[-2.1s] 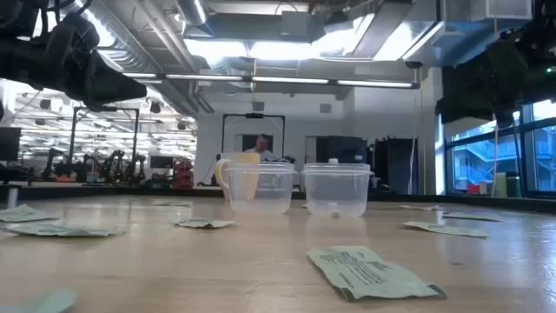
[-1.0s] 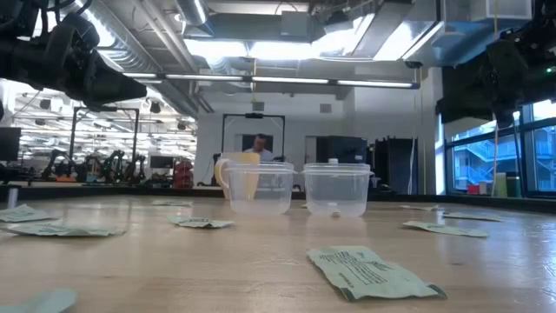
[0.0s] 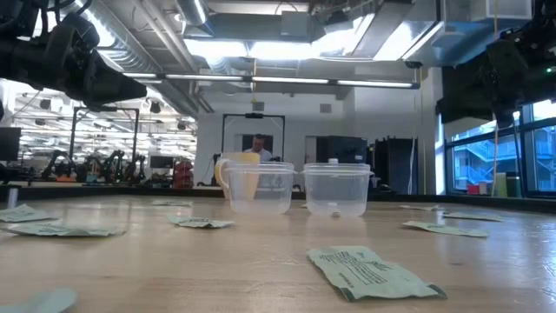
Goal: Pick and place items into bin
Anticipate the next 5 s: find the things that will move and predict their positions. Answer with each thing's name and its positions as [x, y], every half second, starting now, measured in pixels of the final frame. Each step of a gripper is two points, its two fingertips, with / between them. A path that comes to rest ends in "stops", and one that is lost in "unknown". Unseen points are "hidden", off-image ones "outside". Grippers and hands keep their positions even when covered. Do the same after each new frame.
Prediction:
robot's right gripper: [437, 104]/[439, 109] [437, 104]/[439, 109] [437, 104]/[439, 109] [437, 104]/[439, 109] [437, 104]/[439, 109] [437, 104]/[439, 109] [437, 103]/[439, 107] [437, 103]/[439, 108] [438, 95]/[436, 101] [452, 165]/[450, 167] [440, 198]/[440, 198]

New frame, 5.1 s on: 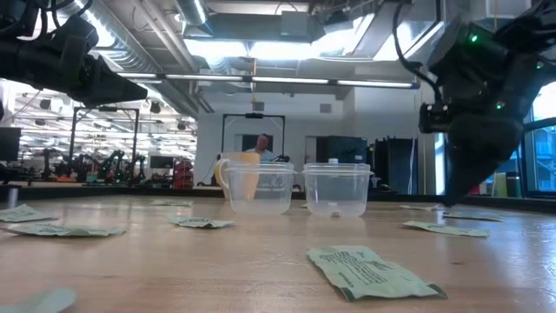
green sweetener packet: [473, 217] [473, 217] [468, 215] [459, 213] [429, 186] [394, 153] [341, 130] [334, 182] [335, 207] stops
robot's right gripper: [444, 205]/[444, 205] [445, 214]/[445, 214] [452, 225]/[450, 223] [447, 223]/[447, 222] [431, 202]/[431, 202] [381, 147]/[381, 147] [323, 125]/[323, 125] [320, 162]/[320, 162] [333, 144]/[332, 144] [394, 127]/[397, 129] [426, 178]/[431, 178]

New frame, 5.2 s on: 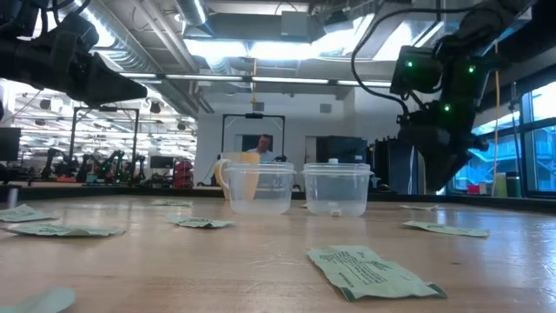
green sweetener packet: [419, 208] [419, 208] [419, 208] [422, 207] [404, 181] [353, 131] [336, 159] [338, 163] [342, 172] [347, 183] [349, 187]
robot's right gripper: [428, 189]/[434, 189] [425, 201]/[431, 201] [434, 209]/[439, 209] [440, 212]/[440, 212] [428, 184]/[428, 184] [362, 125]/[362, 125] [355, 161]/[355, 161] [353, 162]/[353, 163] [354, 162]/[353, 163] [346, 146]/[344, 146] [345, 136]/[342, 136]

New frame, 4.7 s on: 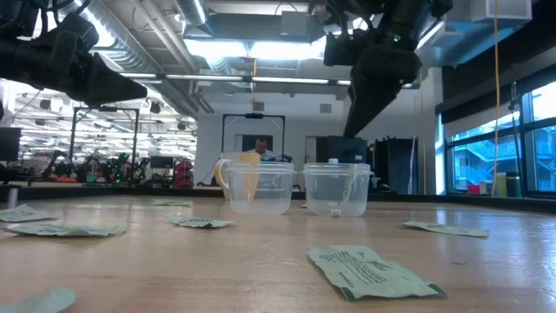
green sweetener packet: [318, 206] [318, 206] [318, 206] [318, 206] [321, 204] [327, 176] [332, 122] [332, 112] [333, 143] [334, 174] [333, 191]
robot's right gripper: [349, 136]/[347, 136] [332, 141]/[330, 141] [325, 186]/[324, 186] [322, 203]/[321, 202] [323, 206]/[323, 206] [336, 186]/[336, 186] [345, 108]/[345, 108] [344, 129]/[344, 129] [346, 167]/[346, 168] [346, 167]/[345, 168] [366, 124]/[365, 128]

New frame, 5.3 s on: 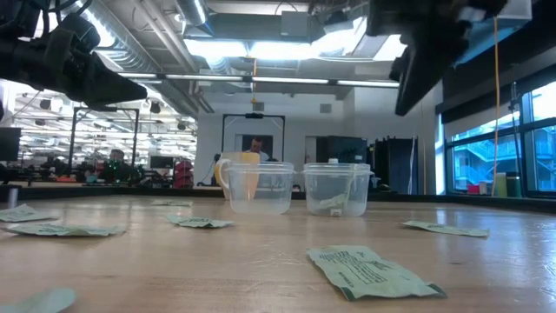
green sweetener packet: [446, 230] [446, 230] [447, 229] [451, 226] [454, 223] [417, 156] [363, 132] [342, 153] [339, 178] [337, 188] [337, 188]
robot's right gripper: [406, 106]/[400, 113] [411, 146]/[398, 150] [413, 223]/[401, 218] [414, 231]/[411, 230] [413, 225]/[413, 225] [397, 172]/[397, 172] [320, 99]/[320, 99] [316, 157]/[316, 157] [319, 161]/[319, 161] [322, 128]/[321, 127] [342, 64]/[330, 73]

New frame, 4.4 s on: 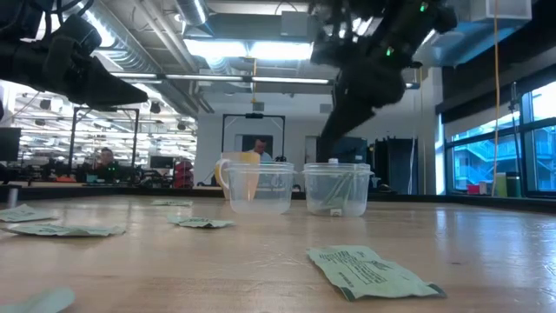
green sweetener packet: [369, 272] [369, 272] [369, 272] [369, 272] [358, 268] [347, 234] [345, 157] [342, 122] [340, 163] [336, 183] [334, 194]
robot's left gripper: [147, 99]/[146, 98] [147, 99]/[146, 98] [147, 99]/[146, 98] [147, 99]/[146, 98] [147, 99]/[146, 98] [147, 99]/[146, 98] [147, 99]/[146, 98] [147, 99]/[146, 97] [147, 99]/[146, 98] [147, 99]/[145, 96] [155, 91]/[153, 81]
robot's right gripper: [321, 143]/[321, 142] [340, 75]/[331, 81] [370, 99]/[346, 110] [360, 220]/[334, 216] [370, 252]/[340, 243] [352, 265]/[349, 264] [362, 138]/[362, 138] [350, 100]/[350, 100] [347, 145]/[347, 145] [347, 155]/[346, 155] [349, 94]/[347, 99]

